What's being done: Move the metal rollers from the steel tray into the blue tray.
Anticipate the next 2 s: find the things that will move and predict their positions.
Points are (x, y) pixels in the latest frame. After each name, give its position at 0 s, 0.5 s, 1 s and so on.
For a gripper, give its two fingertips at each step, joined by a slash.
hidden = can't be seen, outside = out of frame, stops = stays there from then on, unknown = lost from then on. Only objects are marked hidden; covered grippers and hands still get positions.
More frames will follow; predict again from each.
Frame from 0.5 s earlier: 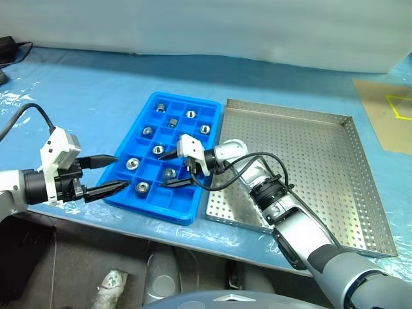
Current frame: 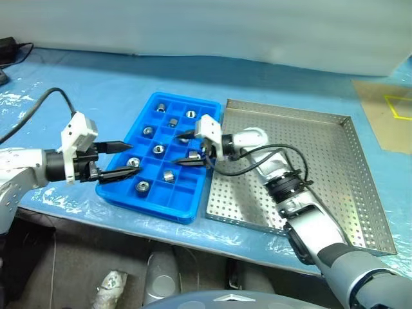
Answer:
metal roller: (169, 176) (157, 178) (151, 181) stops
left gripper: (133, 147)/(142, 169) (180, 127)/(187, 148) (189, 133)/(197, 153) (172, 122)/(181, 141) (143, 115)/(151, 134)
right gripper: (171, 162)/(175, 136) (232, 142)/(246, 124) (251, 145)/(268, 128) (238, 140)/(253, 122) (196, 148)/(205, 125)

